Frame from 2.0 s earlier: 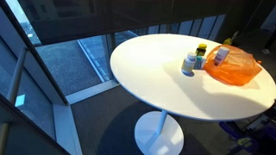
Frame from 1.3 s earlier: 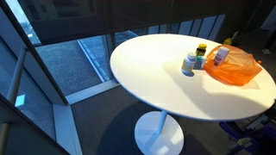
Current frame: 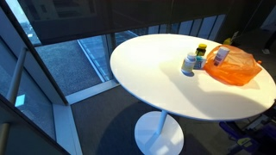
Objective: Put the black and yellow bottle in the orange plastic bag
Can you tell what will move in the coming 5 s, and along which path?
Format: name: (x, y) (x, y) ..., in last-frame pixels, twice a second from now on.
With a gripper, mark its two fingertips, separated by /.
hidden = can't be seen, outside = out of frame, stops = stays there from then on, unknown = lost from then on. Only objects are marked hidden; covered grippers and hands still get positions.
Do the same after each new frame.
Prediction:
black and yellow bottle: (200, 53) (200, 53) (200, 53) (200, 53) (200, 53) (200, 53) (200, 53) (200, 53) (200, 53) (200, 53) (201, 47)
gripper: outside outside outside/(264, 0) (253, 2)/(246, 5) (251, 3)/(244, 7) (234, 12)/(227, 16) (218, 25)/(210, 29) (211, 34)/(203, 39) (208, 40)/(200, 45) (204, 45)/(201, 47) (206, 36)/(202, 38)

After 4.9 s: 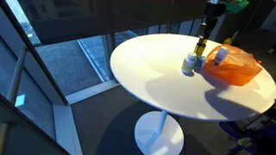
black and yellow bottle: (198, 51) (208, 34) (228, 34) (249, 35) (256, 49) (248, 55) (241, 58) (238, 63) stops
gripper: (205, 40)/(201, 42) (214, 23)/(210, 25) (237, 12)/(233, 15) (259, 19)/(255, 22) (263, 37)/(261, 40) (255, 44)/(253, 48) (248, 47)/(245, 51) (245, 54)/(242, 57) (248, 50)/(243, 56) (254, 39)/(247, 46) (247, 29)/(239, 34)

